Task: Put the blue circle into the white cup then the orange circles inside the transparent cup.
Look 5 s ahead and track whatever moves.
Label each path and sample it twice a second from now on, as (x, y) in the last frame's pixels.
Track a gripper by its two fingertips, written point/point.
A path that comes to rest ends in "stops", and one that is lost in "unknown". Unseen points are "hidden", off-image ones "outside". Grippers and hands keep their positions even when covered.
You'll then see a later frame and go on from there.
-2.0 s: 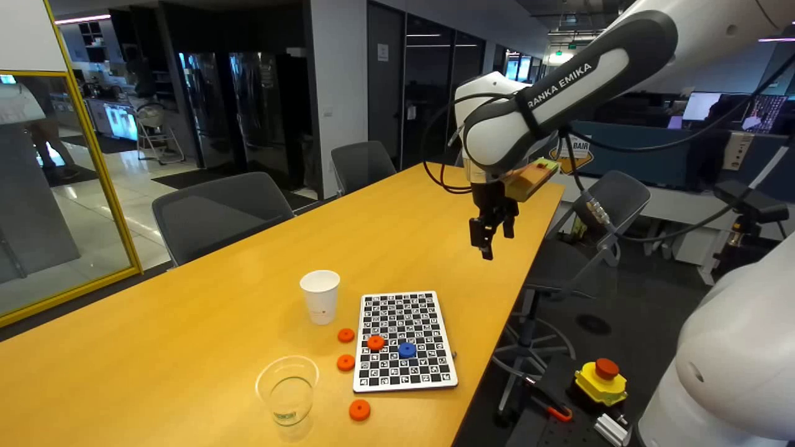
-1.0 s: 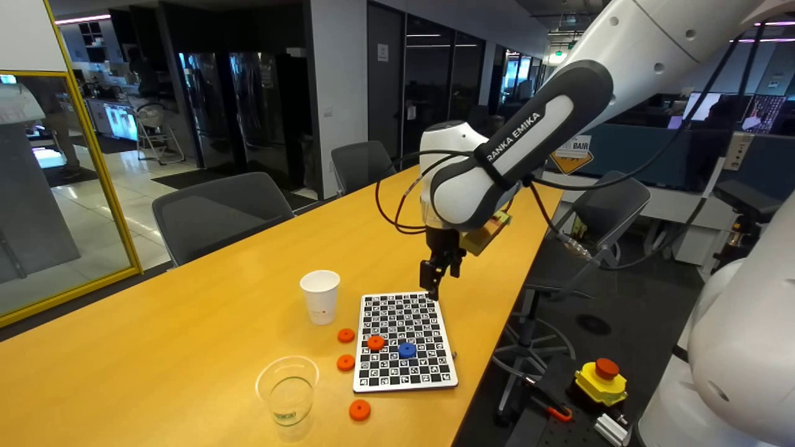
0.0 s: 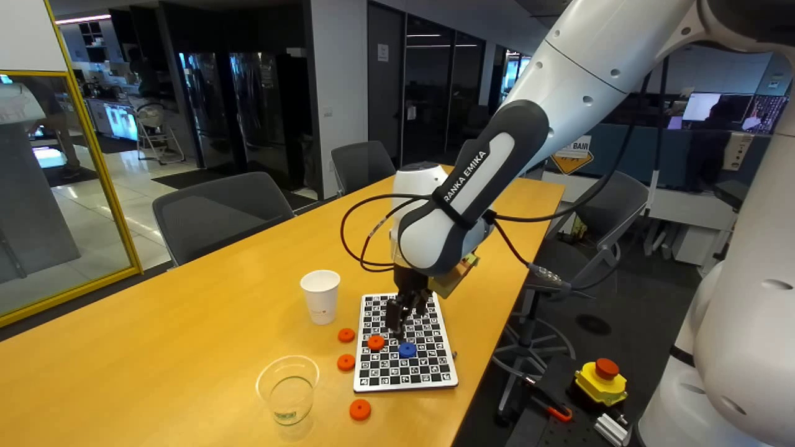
blue disc: (407, 350) (407, 350) (407, 350) (407, 350) (406, 347) (395, 323) (382, 295) (355, 269) (334, 266) hidden hidden
gripper: (419, 314)/(399, 338) (420, 326)/(400, 350) (416, 331)/(397, 355) (414, 334)/(395, 358) (410, 340)/(399, 353) (406, 335)/(398, 346) (382, 289)/(374, 299) (356, 262)/(348, 271) (334, 261)/(326, 269) (322, 263)/(315, 271) (320, 270)/(314, 278)

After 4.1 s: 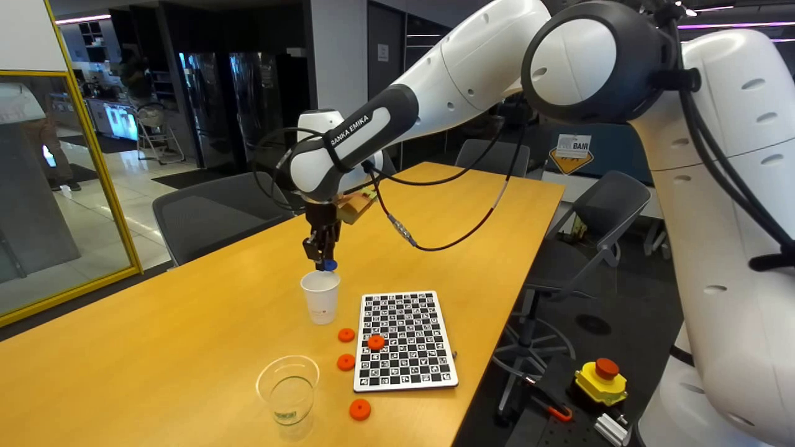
gripper: (329, 260)/(322, 269) (320, 265)/(314, 273) (321, 270)/(313, 279) (324, 260)/(309, 279) (342, 275)/(326, 297) (362, 300)/(346, 327) (366, 310)/(349, 339) (361, 315)/(344, 344) (355, 315)/(338, 342) stops

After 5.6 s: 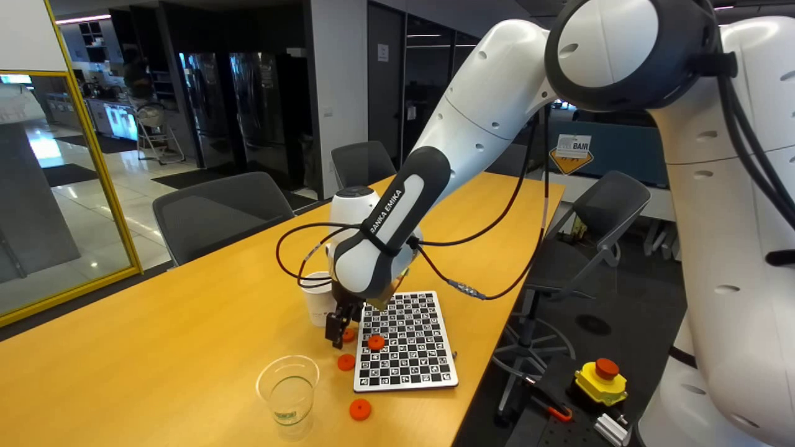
orange disc: (348, 334) (347, 336) (347, 338) (337, 337) (327, 333) (310, 346) (299, 371) (298, 371) (298, 371) (295, 415) (294, 423)
gripper: (355, 321)/(338, 346) (351, 331)/(343, 343) (350, 334)/(343, 346) (341, 332)/(335, 345) (329, 326)/(324, 341) (311, 336)/(308, 355) (299, 364)/(297, 387) (299, 362)/(297, 385) (300, 354)/(297, 377) (302, 334)/(295, 382) (329, 310)/(316, 349)

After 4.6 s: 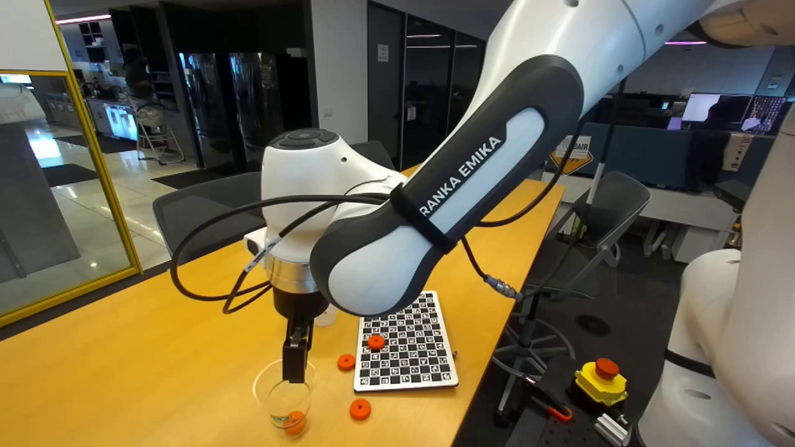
orange disc: (345, 363) (345, 363) (345, 363) (345, 363) (345, 363) (345, 363) (345, 363) (346, 361) (341, 365) (327, 356) (320, 345)
gripper: (304, 331)/(297, 378) (335, 304)/(322, 342) (352, 312)/(341, 348) (350, 332)/(341, 366) (350, 340)/(341, 372) (349, 342)/(340, 374) (349, 345)/(340, 375) (349, 352)/(343, 370) (344, 359)/(340, 373) (326, 348)/(321, 365) (322, 333)/(317, 351)

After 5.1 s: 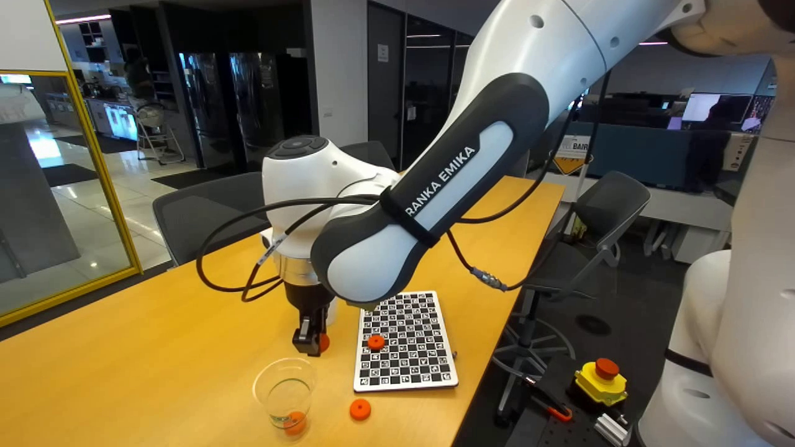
orange disc: (318, 343) (308, 353) (297, 364) (293, 375) (291, 408) (291, 418) stops
gripper: (319, 333)/(314, 352) (307, 344)/(303, 365) (295, 353)/(294, 374) (288, 362)/(287, 384) (290, 346)/(288, 390) (321, 323)/(310, 365) (363, 313)/(344, 347) (387, 324)/(364, 352) (388, 335)/(363, 358) stops

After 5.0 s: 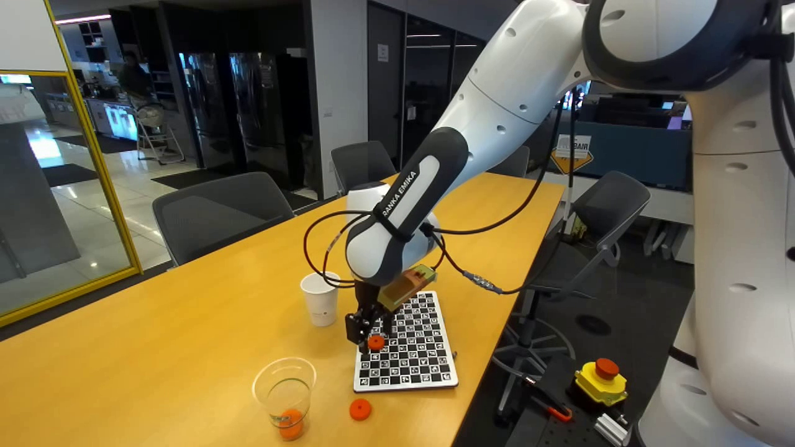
orange disc: (375, 343) (374, 343) (365, 347) (341, 338) (320, 340) (301, 351) (291, 365) (287, 388) (287, 417) stops
gripper: (387, 333)/(365, 352) (382, 339)/(370, 348) (371, 342)/(361, 354) (345, 332)/(335, 347) (324, 327)/(316, 347) (301, 340)/(294, 362) (290, 356)/(286, 379) (290, 361)/(287, 388) (301, 332)/(291, 378) (334, 324)/(321, 367) (358, 343)/(343, 387)

